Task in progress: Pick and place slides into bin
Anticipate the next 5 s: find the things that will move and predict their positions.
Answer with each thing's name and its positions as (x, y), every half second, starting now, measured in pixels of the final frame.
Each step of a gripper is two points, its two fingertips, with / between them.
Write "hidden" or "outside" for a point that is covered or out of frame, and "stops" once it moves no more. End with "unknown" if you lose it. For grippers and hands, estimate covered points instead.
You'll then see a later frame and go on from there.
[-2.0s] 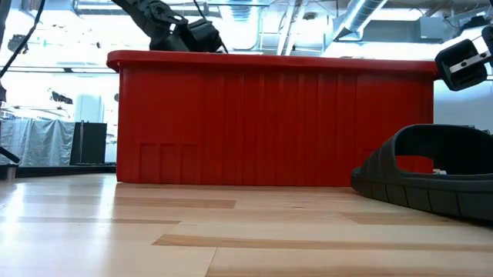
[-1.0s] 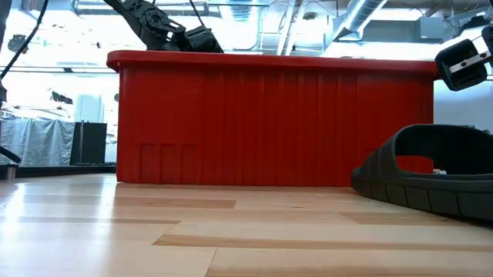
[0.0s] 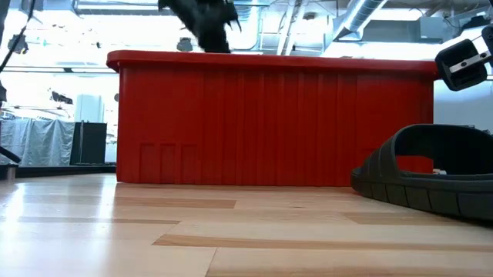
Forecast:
robot's left gripper: (237, 69)/(237, 67) outside outside outside outside outside outside outside stops

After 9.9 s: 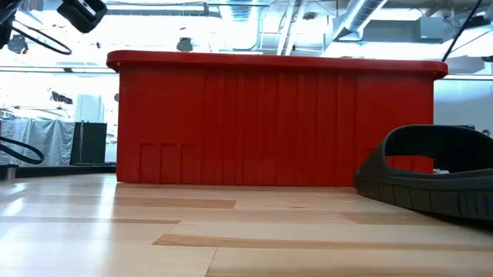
black slide sandal: hidden hidden (285, 15) (279, 62) hidden hidden hidden hidden hidden hidden hidden
robot's right gripper: outside outside outside (288, 53)/(288, 53) (289, 97)/(289, 97) (296, 101)/(296, 101) (293, 99)/(293, 99) (292, 127)/(292, 127) (289, 137)/(289, 137) stops

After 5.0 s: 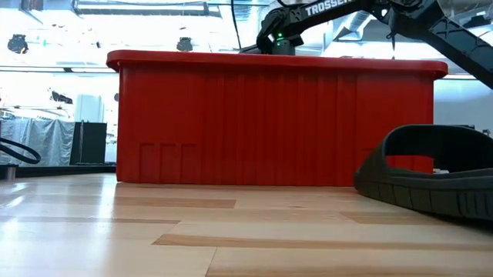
robot's right gripper: (290, 135)/(288, 137) (294, 120)/(292, 121) (312, 56)/(311, 57) outside outside outside outside outside outside outside outside

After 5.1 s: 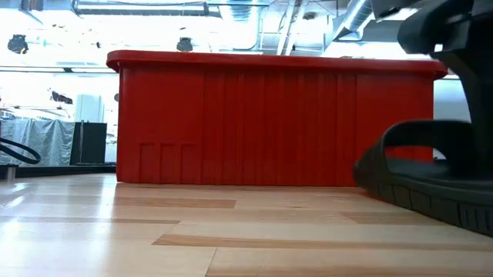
black slide sandal: (442, 175) (442, 175) (442, 175) (442, 175) (443, 174) (443, 174) (444, 176) (444, 176) (450, 148) (422, 55) hidden
robot's right gripper: outside/(491, 172) outside/(490, 245) outside outside outside outside outside outside outside outside outside

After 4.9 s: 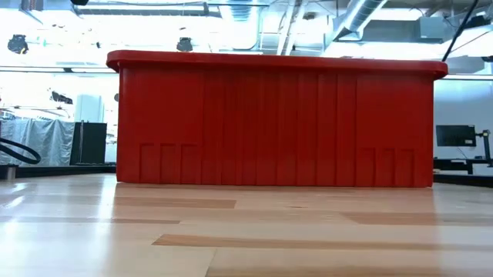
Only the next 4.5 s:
black slide sandal: hidden (300, 2) (328, 23) (324, 81) hidden hidden hidden hidden hidden hidden
robot's right gripper: outside outside outside (326, 55)/(326, 55) (321, 92)/(321, 92) (334, 116)/(333, 116) (338, 137)/(338, 137) (336, 137)/(335, 138) (335, 137)/(334, 137) (329, 121)/(328, 121)

